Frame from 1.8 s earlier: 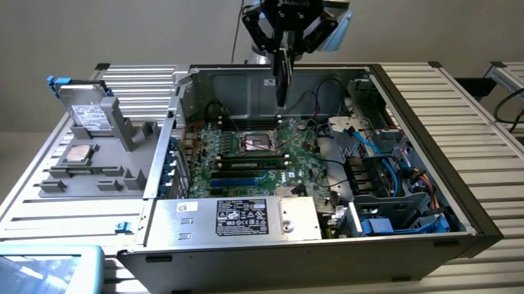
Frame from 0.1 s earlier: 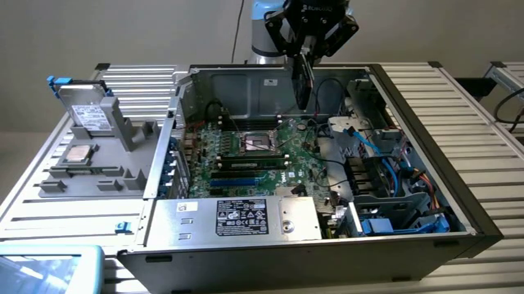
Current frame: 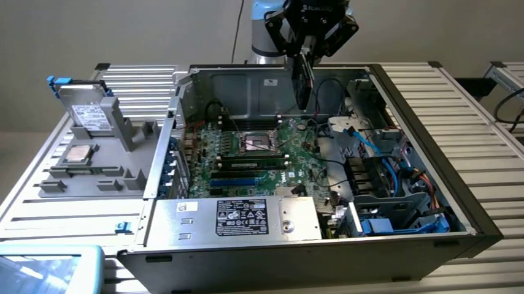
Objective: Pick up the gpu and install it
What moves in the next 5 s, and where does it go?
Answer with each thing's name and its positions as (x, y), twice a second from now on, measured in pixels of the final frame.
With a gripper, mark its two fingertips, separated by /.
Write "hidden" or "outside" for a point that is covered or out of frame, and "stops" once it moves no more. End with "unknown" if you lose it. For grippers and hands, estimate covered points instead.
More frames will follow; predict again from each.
graphics card with black cooler: (302, 73) (302, 73) (301, 73) (300, 73) (298, 73) (297, 73) (295, 73) (294, 73) stops

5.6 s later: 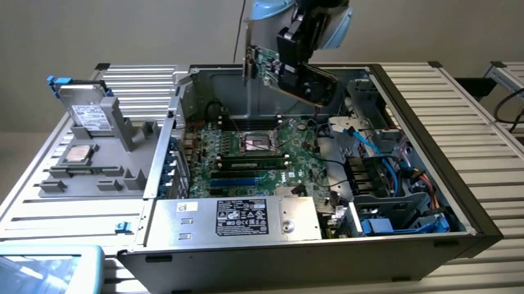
graphics card with black cooler: (290, 73) (289, 74) (289, 75) (289, 76) (289, 77) (289, 79) (289, 80) (288, 83) (288, 86) (287, 89) (284, 92)
gripper: (295, 76)/(290, 81) (295, 77)/(291, 82) (295, 78)/(292, 83) (295, 78)/(293, 84) (295, 79)/(294, 85) (295, 79)/(295, 86) (295, 80)/(295, 86) (297, 81)/(297, 87) (294, 85)/(295, 91) (292, 89)/(293, 95) (289, 91)/(290, 98)

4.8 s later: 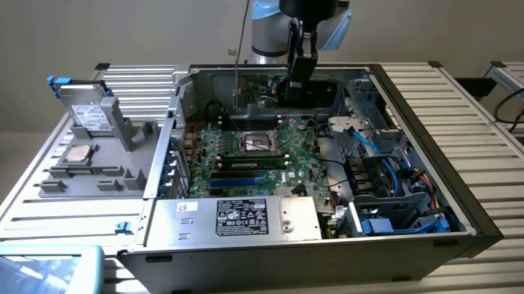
graphics card with black cooler: (287, 91) (280, 93) (273, 96) (266, 99) (259, 103) (256, 110) (253, 116) (250, 125) (249, 132) (247, 136) (245, 139)
gripper: (291, 91)/(292, 97) (285, 93)/(286, 99) (278, 96)/(279, 102) (269, 98)/(270, 105) (264, 103)/(264, 109) (262, 110)/(263, 116) (259, 116)/(260, 123) (256, 124)/(257, 131) (255, 132)/(255, 139) (254, 136)/(254, 143) (251, 139)/(252, 146)

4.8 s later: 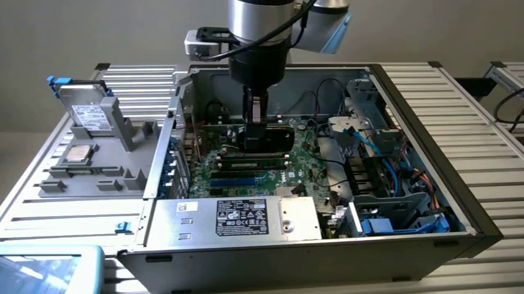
graphics card with black cooler: (246, 139) (244, 140) (242, 140) (242, 142) (240, 144) (238, 147) (237, 150) (237, 152) stops
gripper: (252, 138)/(252, 145) (251, 139)/(252, 146) (248, 139)/(249, 147) (247, 140)/(248, 148) (246, 143)/(246, 151) (244, 145)/(245, 153) (244, 149)/(244, 156) (244, 150)/(244, 158) stops

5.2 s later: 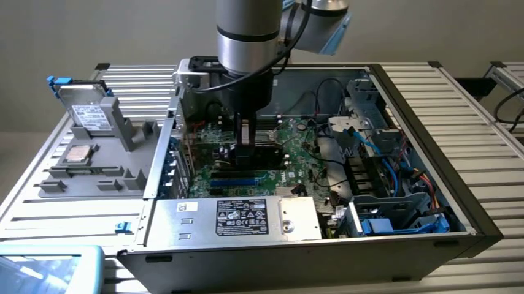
graphics card with black cooler: (237, 156) (235, 158) (234, 160) (233, 162) (232, 163) (231, 165) stops
gripper: (243, 154)/(243, 161) (241, 156)/(242, 164) (240, 159)/(240, 167) (239, 161)/(239, 169) (239, 162)/(239, 169) (238, 162)/(238, 170) (238, 164)/(238, 172) stops

